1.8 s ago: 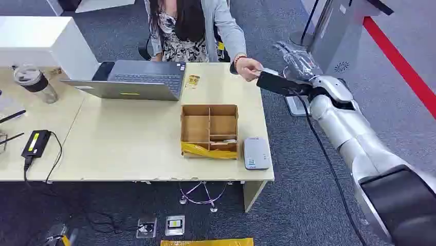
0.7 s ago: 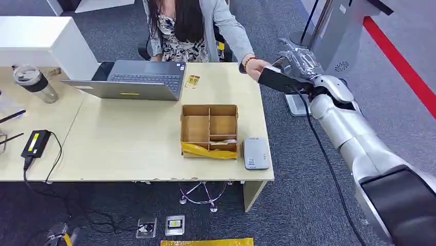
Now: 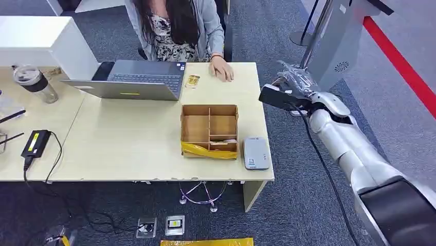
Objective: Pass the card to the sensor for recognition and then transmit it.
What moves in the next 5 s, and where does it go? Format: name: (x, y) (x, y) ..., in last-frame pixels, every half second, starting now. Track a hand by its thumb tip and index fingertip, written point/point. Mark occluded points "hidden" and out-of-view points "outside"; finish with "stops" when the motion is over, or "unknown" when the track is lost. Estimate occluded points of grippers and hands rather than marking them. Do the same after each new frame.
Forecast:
printed card: (281, 85) (292, 101) hidden hidden hidden hidden hidden hidden hidden hidden hidden
right hand (robot): (277, 88)/(274, 83) (288, 102)/(285, 97) (283, 110)/(280, 106) (277, 119)/(274, 115) (272, 125)/(268, 121) (272, 123)/(269, 119) (273, 131)/(270, 127) (269, 141)/(265, 138) (266, 144)/(262, 140) stops

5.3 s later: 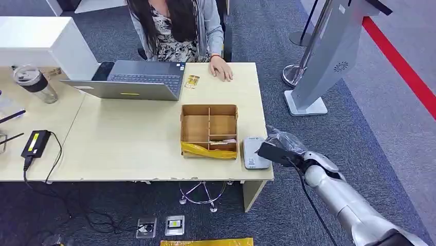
printed card: hidden hidden hidden hidden (243, 57) (239, 64) (221, 78) (227, 78) stops
hand (human) on the left: (214, 75)/(223, 81) (214, 75)/(223, 81) (228, 69)/(234, 78) (262, 53)/(260, 71) (242, 54)/(238, 64) (241, 59)/(237, 69) (221, 75)/(225, 79) (222, 73)/(228, 78) (221, 74)/(227, 78) (220, 74)/(225, 79) (217, 75)/(224, 80)
right hand (robot): (268, 145)/(264, 141) (275, 144)/(271, 141) (286, 95)/(283, 91) (276, 45)/(272, 40) (246, 56)/(243, 52) (249, 64)/(243, 53) (253, 74)/(239, 42) (256, 82)/(243, 48) (255, 108)/(247, 67) (254, 133)/(251, 85) (248, 140)/(249, 93)

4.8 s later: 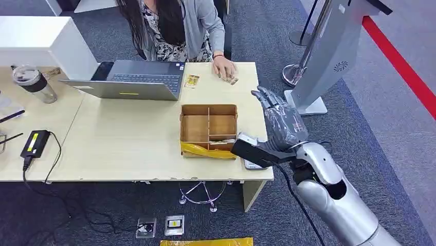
right hand (robot): (252, 141)/(251, 92) (241, 137)/(245, 94) (233, 137)/(239, 98) (230, 146)/(237, 108) (227, 153)/(234, 115) (226, 150)/(232, 113) (224, 147)/(230, 112) (224, 147)/(229, 114) (224, 148)/(229, 117) stops

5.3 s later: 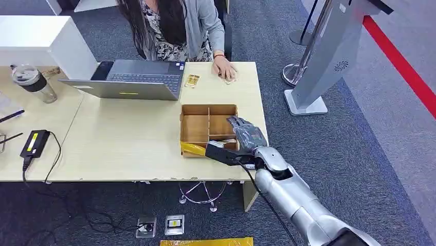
printed card: (223, 142) hidden hidden hidden (220, 151) stops
divided cardboard box with yellow tape: (209, 131) (208, 136) (208, 140) stops
right hand (robot): (223, 148)/(228, 120) (227, 146)/(229, 135) (228, 145)/(227, 132) (229, 132)/(229, 105) (232, 121)/(234, 83) (239, 119)/(241, 81) (234, 124)/(237, 84) (228, 128)/(233, 88) (226, 131)/(232, 90) (235, 130)/(241, 91) (245, 141)/(247, 98)

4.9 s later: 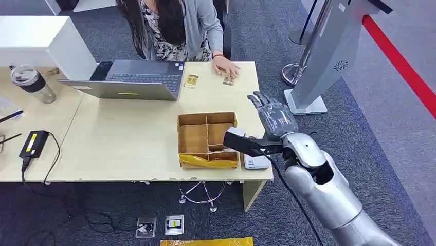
printed card: (229, 80) (230, 79) (230, 79) (230, 79) (230, 79) (230, 79) (230, 79) (230, 79) (221, 81) (209, 85) (211, 86)
hand (human) on the left: (219, 73)/(229, 76) (195, 95)/(202, 97) (207, 124)/(216, 118) (208, 120)/(218, 113) (208, 121)/(218, 114) (208, 116)/(218, 110) (208, 94)/(220, 93) (210, 72)/(224, 78) (204, 74)/(217, 82) (194, 76)/(204, 83) (195, 76)/(206, 83)
right hand (robot): (245, 139)/(248, 97) (245, 150)/(245, 106) (241, 157)/(240, 113) (233, 162)/(234, 120) (227, 157)/(225, 117) (222, 153)/(221, 115) (222, 153)/(223, 116) stops

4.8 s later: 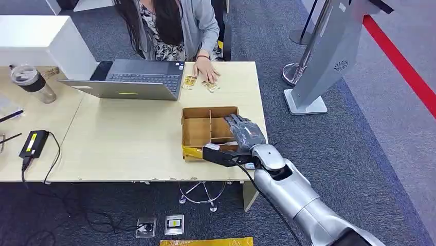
printed card: (223, 144) (223, 144) (223, 144) (223, 144) (223, 144) (223, 144) (223, 144) (220, 142) (213, 140) (209, 117) (211, 84)
divided cardboard box with yellow tape: (211, 133) (211, 133) (211, 133) (211, 133) (211, 133) (211, 133) (211, 133) (210, 136) (210, 140) stops
right hand (robot): (222, 152)/(224, 118) (222, 152)/(223, 120) (220, 153)/(221, 120) (215, 154)/(215, 120) (213, 154)/(215, 120) (216, 154)/(218, 120) (218, 150)/(218, 128) (216, 147)/(216, 132) (211, 143)/(211, 132) (210, 118)/(207, 111) (212, 83)/(208, 77)

